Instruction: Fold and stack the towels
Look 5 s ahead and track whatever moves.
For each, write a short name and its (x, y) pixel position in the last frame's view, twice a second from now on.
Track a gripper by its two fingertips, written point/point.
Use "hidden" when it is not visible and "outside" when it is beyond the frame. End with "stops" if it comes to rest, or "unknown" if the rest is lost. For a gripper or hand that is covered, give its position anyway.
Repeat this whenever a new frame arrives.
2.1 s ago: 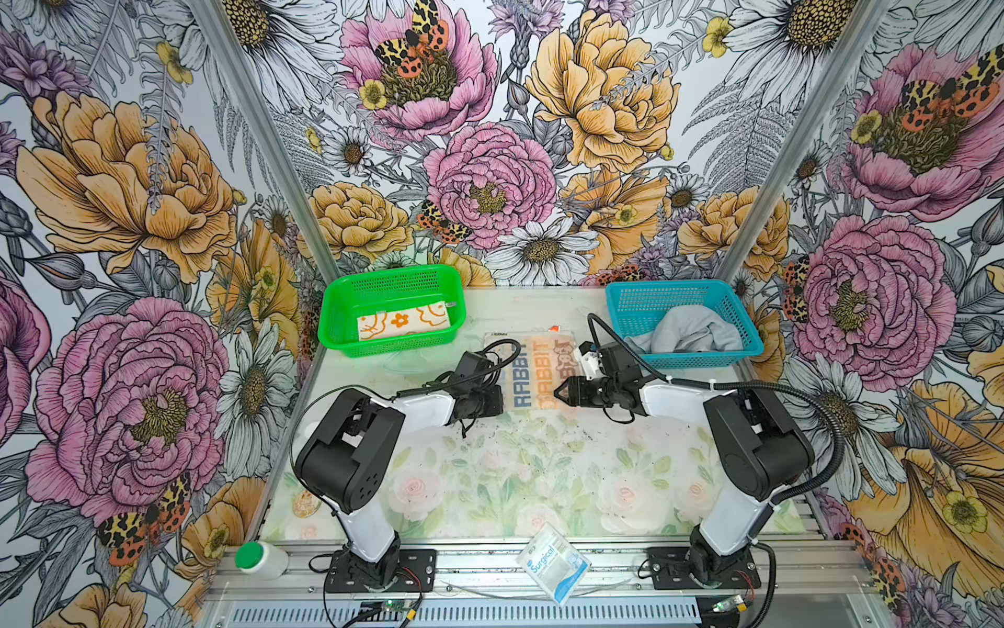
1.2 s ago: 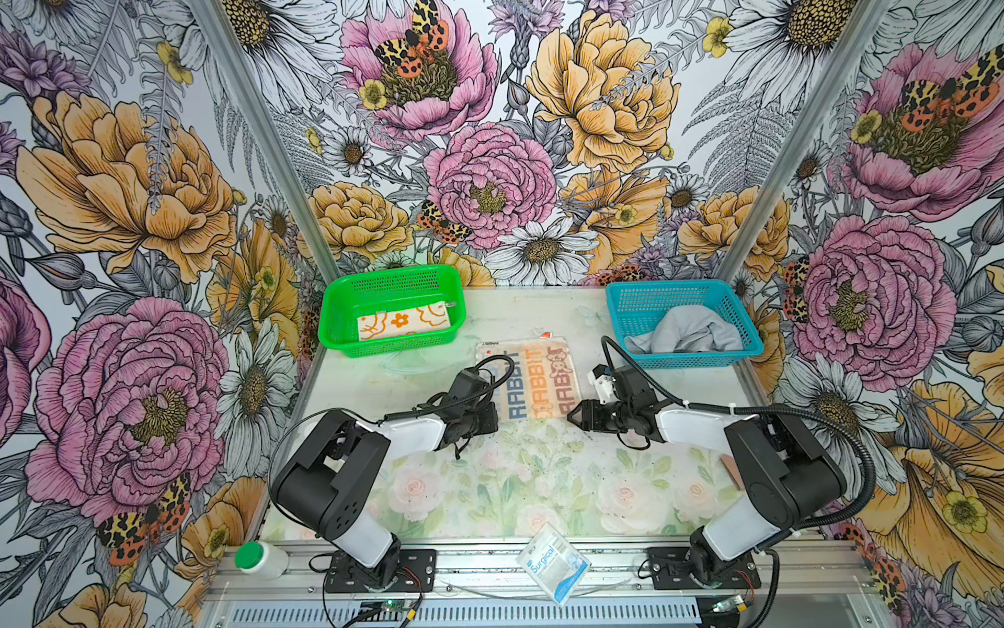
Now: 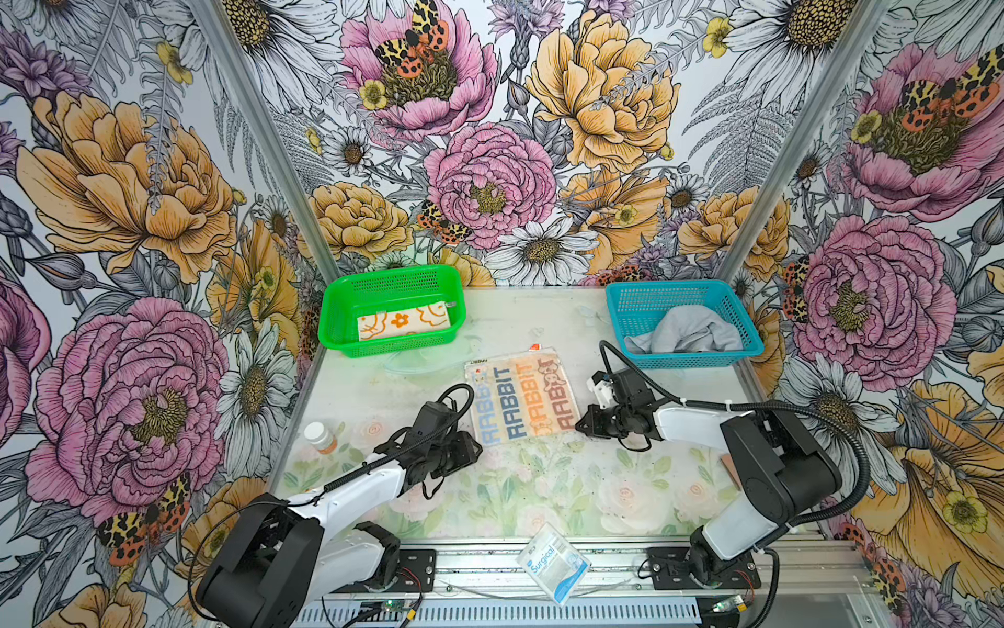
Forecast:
rabbit-lettered towel: (522, 396) (522, 396) (524, 399) (530, 413) (529, 415) (526, 407) (528, 405) (529, 401) stops
left gripper: (483, 447)/(482, 451) (486, 443)/(485, 446) (480, 444)/(479, 447) (482, 454)/(481, 457) (485, 450)/(484, 453) (485, 428)/(484, 431) (481, 403)/(480, 406) (480, 386)/(479, 389) (482, 375)/(480, 378) (480, 372)/(479, 378) (486, 378)/(483, 388)
right gripper: (574, 425)/(576, 429) (574, 425)/(576, 429) (576, 429)/(577, 432) (586, 446)/(587, 449) (586, 430)/(587, 434) (575, 397)/(577, 400) (572, 383)/(574, 386) (571, 377)/(572, 380) (569, 372)/(571, 375) (569, 371)/(571, 377) (555, 378)/(559, 386)

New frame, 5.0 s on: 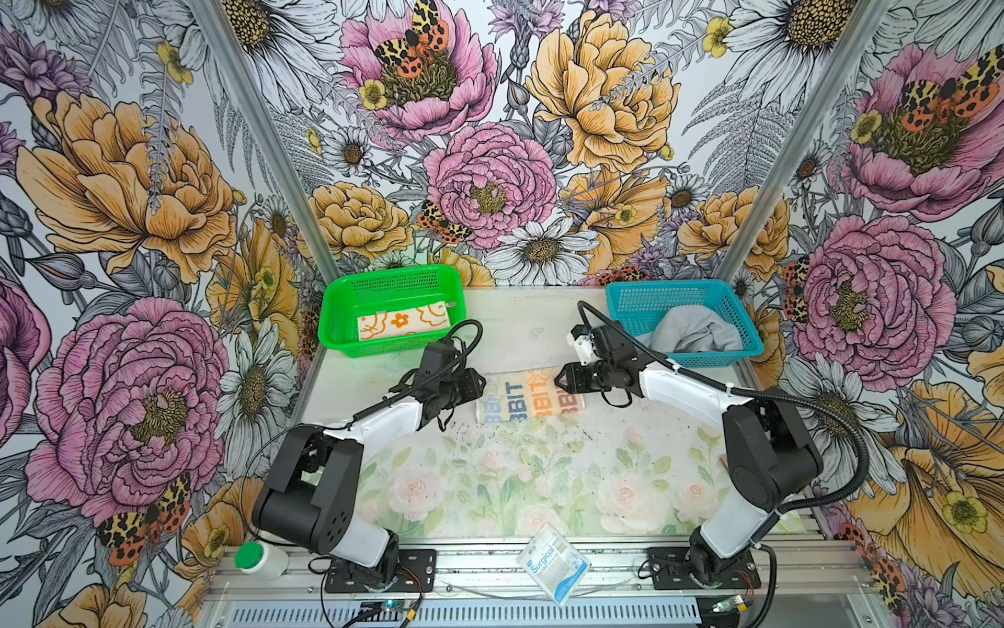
rabbit-lettered towel: (529, 396) (529, 396) (529, 396) (529, 395) (525, 382) (490, 341) (455, 315) (433, 305) (415, 310) (407, 316) (406, 317)
left gripper: (486, 378)/(483, 388) (486, 377)/(484, 389) (482, 380)/(480, 392) (495, 376)/(494, 382) (494, 362)/(492, 366) (469, 315)/(464, 318) (435, 293)/(430, 297) (398, 292)/(393, 295) (382, 300)/(378, 304) (384, 304)/(370, 309) (395, 293)/(373, 300)
right gripper: (555, 378)/(559, 386) (550, 381)/(553, 389) (546, 383)/(549, 391) (545, 387)/(548, 394) (544, 387)/(549, 397) (548, 389)/(564, 408) (550, 394)/(566, 413) (548, 394)/(565, 413) (545, 396)/(562, 415) (543, 400)/(558, 418) (542, 404)/(558, 421)

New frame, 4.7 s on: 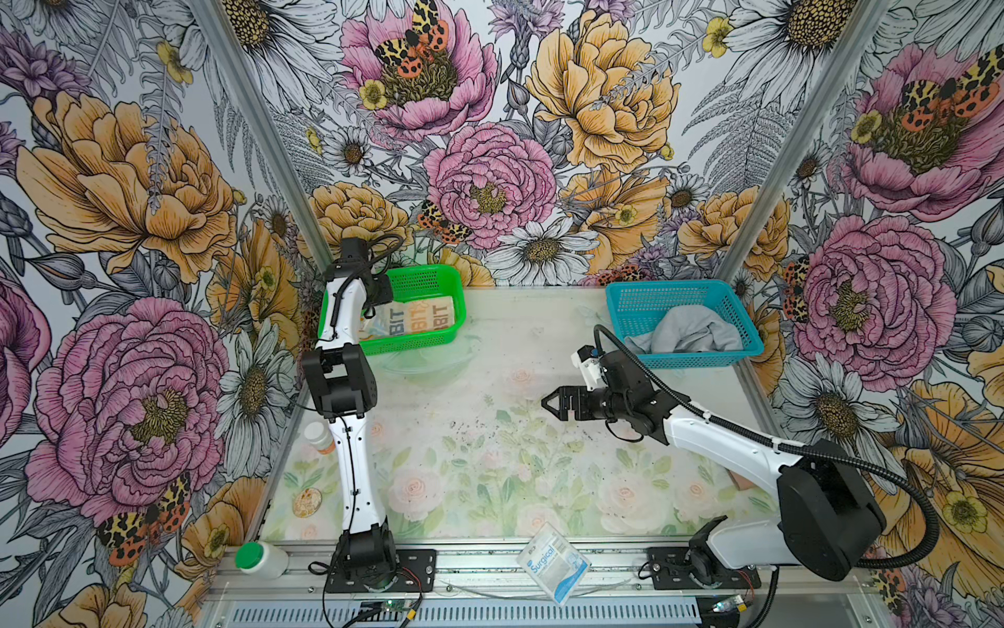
grey towel: (689, 331) (689, 331) (689, 331) (687, 332) (686, 333) (684, 334) (656, 291) (583, 292) (541, 396) (547, 409) (552, 420)
left gripper: (387, 303)/(367, 309) (399, 287)/(377, 295) (456, 293)/(451, 313) (494, 308)/(487, 328) (513, 317)/(504, 336) (515, 317)/(505, 336) (515, 317)/(505, 336) (508, 329)/(499, 352) (503, 370)/(495, 397) (512, 427)/(505, 452) (523, 467)/(517, 491)
right gripper: (541, 402)/(557, 419) (543, 405)/(558, 422) (537, 395)/(554, 414) (593, 362)/(611, 380) (664, 325)/(686, 342) (664, 327)/(686, 339) (649, 279)/(654, 283) (597, 277)/(600, 284) (569, 391)/(574, 401) (576, 400)/(586, 414) (580, 407)/(595, 424)

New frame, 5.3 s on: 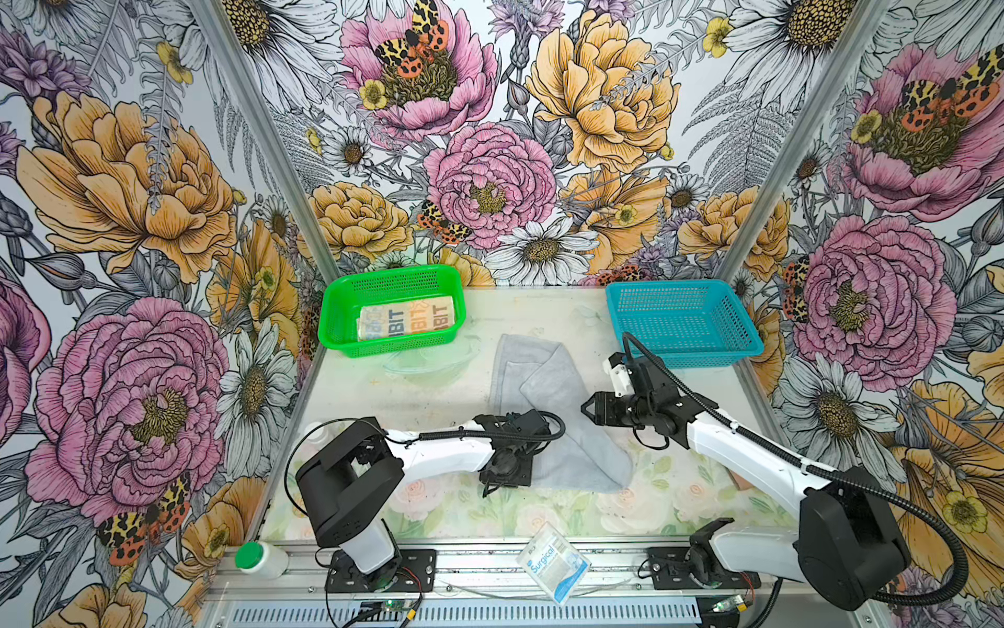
grey towel: (551, 421) (540, 430) (535, 440) (535, 441) (535, 441) (535, 441) stops
left gripper: (532, 462)/(529, 485) (501, 481)/(498, 498) (486, 492)/(484, 500) (480, 493)/(479, 498) (480, 493)/(479, 498) (480, 492)/(479, 497) (480, 489)/(479, 493) (481, 487)/(480, 492) (482, 487)/(480, 491) (484, 482)/(483, 487) (486, 473)/(484, 478)
right gripper: (580, 407)/(595, 424) (547, 363)/(560, 378) (499, 363)/(510, 373) (491, 369)/(501, 379) (499, 373)/(504, 380) (502, 373)/(506, 378) (501, 362)/(508, 373) (495, 365)/(506, 376) (496, 374)/(504, 384) (498, 375)/(504, 382) (502, 368)/(505, 373)

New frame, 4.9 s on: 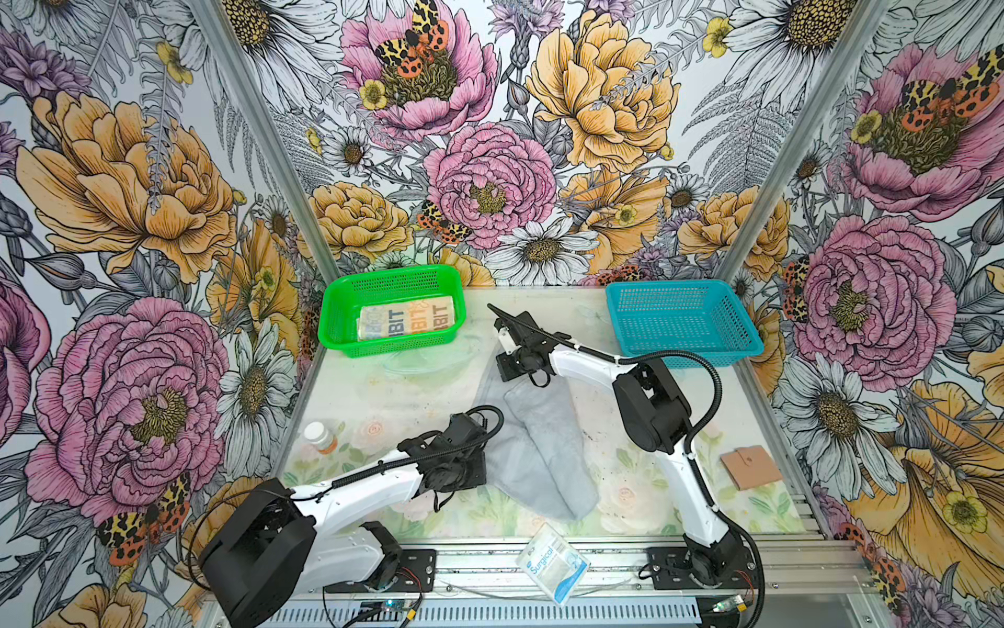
grey towel: (535, 436) (530, 424) (518, 392) (509, 330) (520, 291) (544, 284) (584, 303) (605, 343) (586, 352) (558, 353) (543, 360)
left gripper: (486, 479)/(485, 484) (485, 457)/(484, 462) (476, 418)/(475, 422) (451, 307)/(450, 312) (432, 213)/(433, 217) (425, 187)/(428, 192) (435, 202)/(438, 207) (434, 257)/(438, 263) (441, 256)/(444, 262) (451, 238)/(453, 243) (467, 239)/(468, 244)
right gripper: (500, 375)/(504, 380) (506, 350)/(509, 354) (523, 306)/(526, 311) (570, 249)/(572, 254) (635, 207)/(634, 212) (711, 174)/(708, 181) (803, 171)/(797, 177) (840, 211)/(832, 219) (777, 220)/(771, 227) (693, 218)/(690, 223) (634, 224)/(634, 229)

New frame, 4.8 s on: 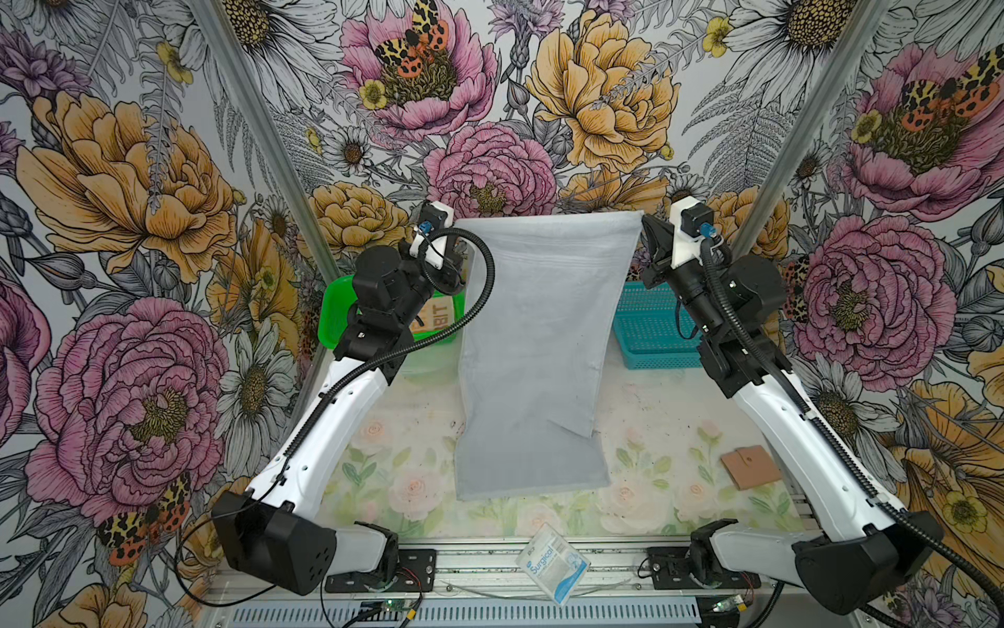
grey towel: (541, 353) (544, 371) (543, 372) (543, 374) (543, 384) (543, 389) (543, 389) (543, 389) (543, 389) (542, 392) (541, 400)
left gripper: (457, 228)/(458, 232) (482, 256)/(483, 261) (487, 254)/(488, 258) (490, 249)/(498, 259) (488, 243)/(501, 255) (481, 340)/(486, 358) (481, 434)/(479, 459) (484, 452)/(481, 474) (485, 461)/(482, 471) (483, 476)/(480, 483) (477, 496)/(474, 502)
right gripper: (643, 217)/(642, 221) (621, 235)/(621, 240) (611, 240)/(611, 244) (601, 236)/(604, 250) (589, 237)/(593, 259) (585, 311)/(594, 333) (588, 416)/(598, 437) (595, 470)/(605, 488) (597, 485)/(603, 495) stops

